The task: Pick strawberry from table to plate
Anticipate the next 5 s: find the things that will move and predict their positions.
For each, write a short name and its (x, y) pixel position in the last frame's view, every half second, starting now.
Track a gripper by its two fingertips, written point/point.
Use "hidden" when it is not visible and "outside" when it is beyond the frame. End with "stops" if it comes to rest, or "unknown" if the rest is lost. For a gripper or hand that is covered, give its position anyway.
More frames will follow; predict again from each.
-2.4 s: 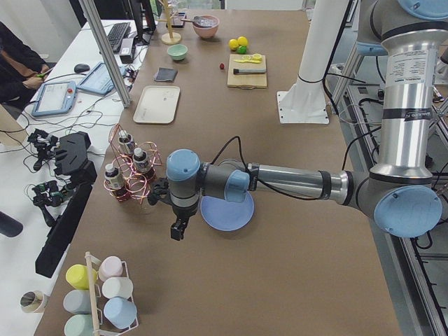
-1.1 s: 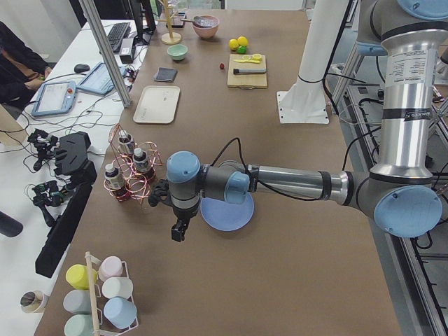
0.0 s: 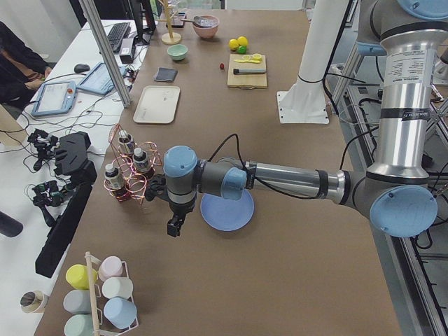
blue plate: (227, 207) (227, 207) (227, 207) (227, 207) (227, 207) (227, 206) (227, 205) (220, 196) (217, 174) (204, 135) (212, 114)
robot's left gripper: (177, 234)/(189, 212) (173, 232)/(185, 211) (173, 235)/(186, 214) (173, 238)/(183, 216) (188, 236)/(194, 214) (203, 236)/(208, 215) (207, 236)/(212, 218) (212, 222)/(213, 218) (214, 197)/(214, 196) (204, 157)/(204, 156) (212, 133)/(212, 132)
robot's right gripper: (221, 1)/outside (220, 0)/outside (218, 0)/outside (212, 6)/(213, 1) (208, 19)/(211, 13) (208, 24)/(211, 19) (208, 27)/(211, 22) (207, 30)/(211, 24) (207, 31)/(210, 26) (206, 38)/(209, 33) (208, 52)/(211, 45)

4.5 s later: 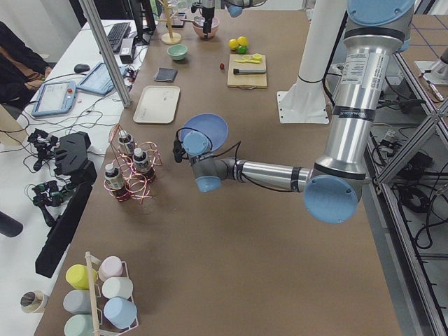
blue plate: (204, 133) (212, 113) (218, 102) (223, 97) (225, 100) (227, 103) stops
robot's left gripper: (204, 155)/(204, 154) (213, 131)/(212, 130) (224, 116)/(224, 115) (229, 113)/(228, 112) (233, 110)/(232, 109) (234, 112)/(232, 105) (234, 114)/(230, 99) (222, 123)/(222, 108) (195, 140)/(203, 125) (182, 160)/(189, 144) (179, 179)/(187, 161)
robot's right gripper: (206, 39)/(209, 33) (208, 52)/(211, 46) (214, 62)/(216, 55) (220, 69)/(221, 61) (221, 71)/(222, 62) (221, 70)/(221, 65) (216, 62)/(217, 60) (210, 59)/(211, 57) (215, 71)/(216, 68) (225, 85)/(225, 82) (226, 95)/(227, 92)

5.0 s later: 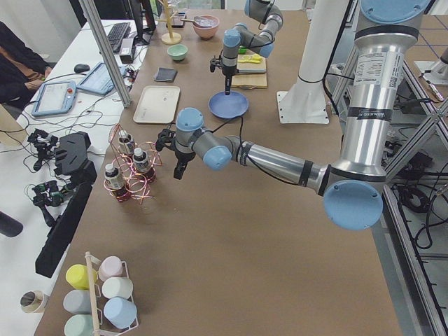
robot's left gripper: (179, 177)/(187, 160) (178, 190)/(187, 171) (178, 191)/(187, 172) (180, 195)/(188, 174) (180, 210)/(189, 188) (183, 238)/(194, 214) (193, 246)/(203, 222) stops
robot's right gripper: (226, 95)/(227, 91) (226, 104)/(226, 101) (227, 106)/(227, 101) (222, 90)/(224, 81) (213, 48)/(212, 40) (213, 17)/(211, 10) (218, 5)/outside (221, 3)/outside stops

